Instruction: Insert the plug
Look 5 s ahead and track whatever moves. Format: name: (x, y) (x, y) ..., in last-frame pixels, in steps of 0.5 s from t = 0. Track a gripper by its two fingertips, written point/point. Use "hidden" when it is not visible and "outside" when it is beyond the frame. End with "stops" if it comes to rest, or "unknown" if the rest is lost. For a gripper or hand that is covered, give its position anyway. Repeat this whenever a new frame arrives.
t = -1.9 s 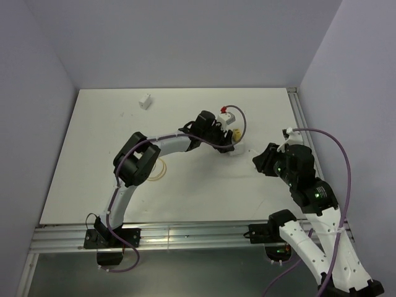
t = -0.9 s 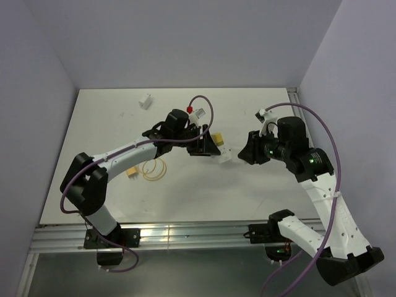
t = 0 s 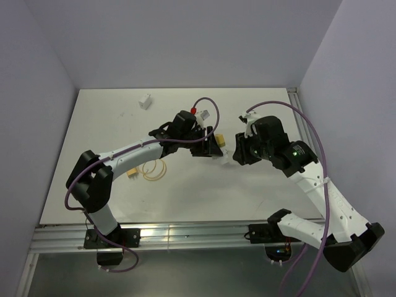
white socket cube with yellow end: (222, 150) (223, 149) (223, 148) (221, 149) (220, 150) (222, 153) (232, 156) (237, 160) (239, 163) stops
white plug adapter: (237, 161) (235, 160) (234, 159) (232, 160) (232, 162) (233, 163) hidden hidden hidden (244, 169) (247, 167)
robot's left gripper: (212, 155)/(222, 154) (213, 154)/(222, 153) (213, 153)/(223, 152) (213, 154)/(222, 153) (213, 155)/(222, 154) (211, 158)/(220, 156) (225, 160)/(231, 158) (231, 166)/(235, 165) (229, 169)/(233, 168) (232, 169)/(237, 168) (223, 165)/(228, 165)
robot's right gripper: (234, 157)/(240, 154) (233, 157)/(239, 154) (232, 156)/(238, 154) (231, 156)/(237, 154) (230, 158)/(236, 156) (228, 158)/(234, 155) (240, 160)/(247, 158) (244, 166)/(251, 165) (242, 169)/(249, 167) (238, 166)/(244, 164) (247, 158)/(254, 158)

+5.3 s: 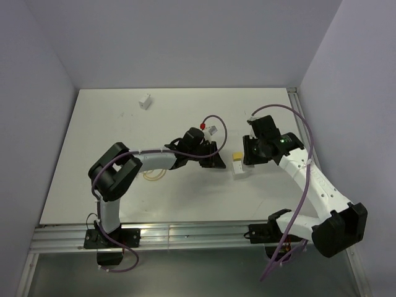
white socket cube with yellow end: (239, 166) (239, 166) (239, 166) (238, 166) (238, 166) (238, 166) (237, 165) (235, 162) (233, 159) stops
white plug adapter: (249, 165) (249, 168) (248, 168) (246, 168) (246, 168) (245, 167) (244, 166) (243, 163) (239, 159) stops
robot's left gripper: (223, 166)/(225, 166) (227, 166)/(227, 166) (229, 168)/(229, 167) (229, 167)/(230, 167) (229, 167)/(230, 167) (229, 168)/(230, 168) (230, 168)/(231, 168) (230, 169)/(231, 169) (225, 172)/(228, 171) (212, 164)/(218, 163) (150, 149)/(164, 141)
robot's right gripper: (245, 162)/(252, 161) (246, 166)/(252, 165) (245, 165)/(252, 164) (242, 167)/(249, 166) (243, 166)/(249, 165) (242, 166)/(248, 165) (240, 167)/(247, 166) (239, 167)/(245, 165) (235, 160)/(242, 159) (226, 148)/(243, 146) (235, 139)/(254, 140)

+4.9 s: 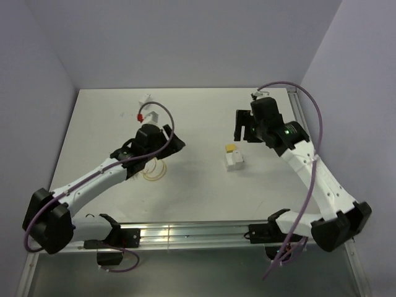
yellow charger with cable: (132, 171) (132, 171) (132, 171) (132, 166) (136, 160) (165, 153) (182, 150) (184, 152) (184, 152) (194, 157) (202, 153)
robot's left gripper: (171, 149)/(183, 143) (120, 163)/(131, 153) (122, 173)/(131, 165) (126, 174)/(134, 167) (131, 154)/(139, 148) (172, 143)/(178, 139) (179, 148)/(186, 143) (178, 149)/(185, 144) (179, 150)/(186, 144) (171, 150)/(180, 143) (180, 153)/(183, 151)
robot's right gripper: (235, 134)/(254, 135) (224, 152)/(241, 151) (226, 156)/(243, 153) (226, 159)/(242, 157) (224, 160)/(240, 157) (204, 162)/(212, 159) (178, 163)/(188, 158) (179, 160)/(192, 155) (182, 158)/(190, 155) (193, 161)/(198, 160) (201, 156)/(205, 155)

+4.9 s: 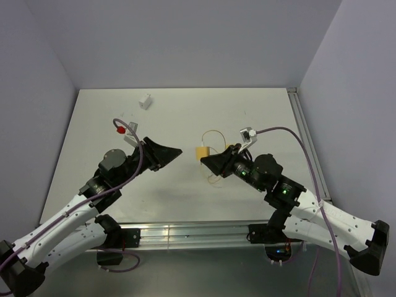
yellow charger with cable: (202, 153) (200, 153) (199, 152) (199, 150) (199, 151) (201, 155) (203, 162) (204, 168) (205, 173) (210, 166) (219, 161)
robot's left gripper: (176, 152)/(181, 149) (186, 150)/(188, 150) (189, 152)/(192, 152) (194, 153)/(195, 153) (194, 153)/(195, 153) (194, 155)/(196, 157) (196, 166)/(198, 168) (198, 170)/(199, 173) (199, 172)/(200, 174) (198, 173)/(200, 175) (186, 154)/(198, 159)
robot's right gripper: (202, 158)/(206, 156) (199, 158)/(202, 157) (200, 156)/(202, 155) (199, 155)/(201, 154) (198, 155)/(201, 154) (207, 157)/(214, 153) (206, 167)/(211, 160) (204, 171)/(207, 165) (203, 171)/(205, 165) (202, 170)/(203, 168) (220, 153)/(225, 152)

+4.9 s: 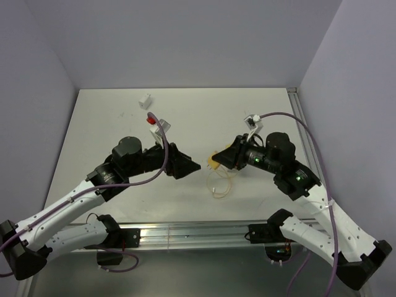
white socket cube with yellow end: (233, 158) (233, 158) (233, 158) (233, 158) (233, 158) (233, 158) (233, 157) (234, 155) (240, 149) (243, 147) (243, 147)
white plug adapter: hidden hidden (238, 158) (238, 158) (238, 158) (238, 158) (239, 158) (238, 155) (242, 149) (246, 146) (246, 146)
yellow charger with cable: (215, 161) (248, 160) (275, 160) (271, 160) (268, 160) (269, 161) (269, 162) (268, 162) (268, 162) (266, 161) (259, 159)
robot's left gripper: (190, 157)/(199, 164) (189, 142)/(209, 140) (201, 150)/(221, 145) (199, 160)/(213, 163) (214, 157)/(227, 168) (221, 155)/(232, 169) (224, 157)/(234, 171) (224, 156)/(232, 167) (227, 161)/(227, 161) (222, 156)/(229, 163) (219, 134)/(226, 135)
robot's right gripper: (214, 156)/(218, 154) (268, 149)/(274, 150) (276, 153)/(283, 155) (268, 154)/(275, 155) (268, 154)/(274, 155) (269, 155)/(275, 156) (269, 155)/(275, 156) (268, 156)/(274, 157) (267, 156)/(274, 157) stops

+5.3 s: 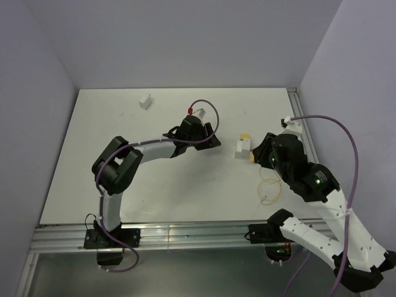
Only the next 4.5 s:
yellow charger with cable: (255, 157) (229, 164) (220, 163) (214, 160) (210, 157) (190, 144) (176, 138) (173, 144) stops
robot's left gripper: (211, 145)/(219, 143) (196, 148)/(204, 146) (197, 157)/(199, 158) (203, 160)/(205, 161) (208, 157)/(208, 157) (191, 145)/(193, 144) (168, 139)/(172, 137) (165, 144)/(169, 143) stops
robot's right gripper: (255, 150)/(261, 152) (224, 160)/(229, 160) (219, 159)/(223, 159) (213, 152)/(215, 153) (211, 153)/(213, 154) (214, 151)/(225, 153) (233, 142)/(252, 146) (238, 146)/(254, 148) (239, 144)/(251, 146) (242, 142)/(249, 144)

